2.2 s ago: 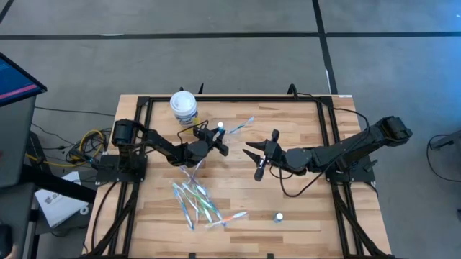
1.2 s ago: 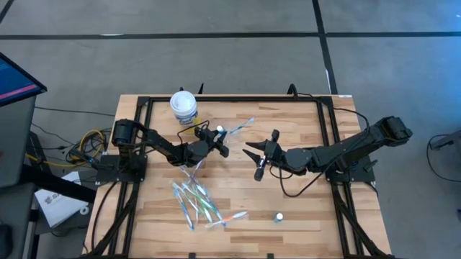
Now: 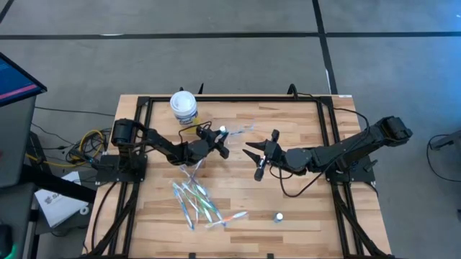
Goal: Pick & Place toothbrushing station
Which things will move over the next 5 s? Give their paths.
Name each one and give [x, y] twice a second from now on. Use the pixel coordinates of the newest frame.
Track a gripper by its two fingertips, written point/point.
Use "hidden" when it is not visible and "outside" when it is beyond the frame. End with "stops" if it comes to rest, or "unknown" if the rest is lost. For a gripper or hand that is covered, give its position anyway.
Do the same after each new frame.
robot's left gripper: [224, 131]/[228, 134] [223, 129]/[229, 134] [223, 126]/[229, 131] [232, 145]/[236, 153] [233, 157]/[236, 166] [233, 162]/[235, 171] stops
robot's right gripper: [243, 150]/[245, 144] [243, 150]/[245, 144] [243, 150]/[245, 144] [246, 163]/[248, 158] [256, 194]/[256, 188] [274, 213]/[274, 206] [280, 217]/[279, 210] [281, 221]/[280, 211] stops

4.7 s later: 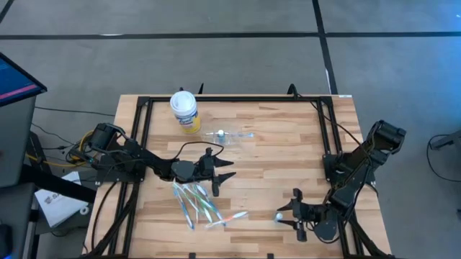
teal toothpaste tube with white cap: [278, 218] [278, 218] [278, 218] [277, 217] [269, 213] [251, 207] [238, 202] [235, 194] [232, 189] stops
robot's left gripper: [234, 164]/[236, 172] [234, 164]/[236, 172] [234, 164]/[236, 172] [234, 164]/[236, 172] [234, 166]/[236, 176] [237, 178]/[235, 187] [236, 184]/[231, 193] [234, 185]/[229, 194] [234, 185]/[229, 193] [234, 185]/[229, 192] [233, 186]/[232, 189]
robot's right gripper: [278, 221]/[278, 211] [277, 220]/[277, 211] [275, 221]/[275, 213] [275, 219]/[275, 215] [267, 216]/[267, 211] [246, 210]/[246, 205] [236, 205]/[235, 200] [232, 197]/[231, 192] [229, 193]/[228, 188] stops

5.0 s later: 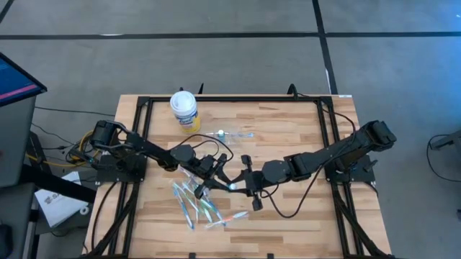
teal toothpaste tube with white cap: [231, 187] [232, 177] [227, 160] [225, 145] [225, 134] [224, 128] [227, 124] stops
robot's left gripper: [233, 186]/[232, 189] [234, 179]/[233, 182] [229, 156]/[230, 159] [222, 140]/[224, 142] [225, 129]/[227, 130] [224, 121]/[227, 123] stops
robot's right gripper: [228, 189]/[227, 184] [231, 189]/[230, 178] [234, 193]/[232, 187] [234, 194]/[232, 188] stops

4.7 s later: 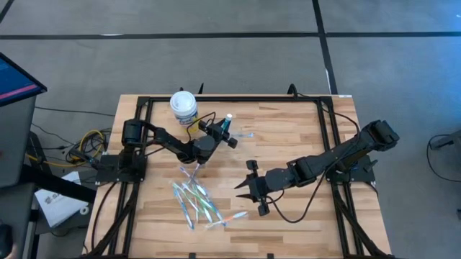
robot's left gripper: [226, 119]/[229, 121] [226, 119]/[229, 121] [225, 119]/[232, 123] [226, 119]/[233, 123] [228, 124]/[235, 128] [228, 136]/[233, 143] [222, 164]/[223, 173] [214, 189]/[213, 198] [204, 200]/[203, 208] [189, 195]/[188, 202] [181, 188]/[180, 197]

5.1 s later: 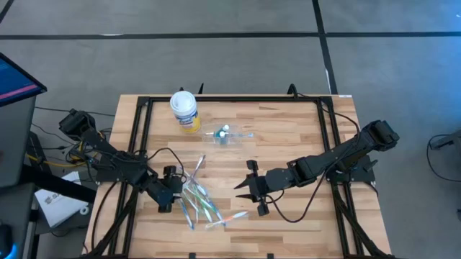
green and white toothbrush: [198, 197] [198, 197] [198, 197] [198, 196] [202, 194] [211, 189] [218, 184] [225, 181] [224, 184] stops
robot's left gripper: [181, 188]/[180, 197] [179, 185]/[178, 193] [179, 188]/[179, 188] [184, 192]/[184, 192] [191, 192]/[191, 192] [198, 186]/[198, 186] [211, 185]/[211, 185] [215, 185]/[215, 185] stops
robot's right gripper: [236, 196]/[235, 190] [236, 196]/[235, 189] [236, 196]/[235, 189] [236, 196]/[235, 189] [235, 193]/[233, 187] [236, 193]/[235, 186] [236, 191]/[235, 185] [238, 186]/[237, 180] [238, 183]/[237, 178] [233, 185]/[231, 180] [233, 181]/[233, 180]

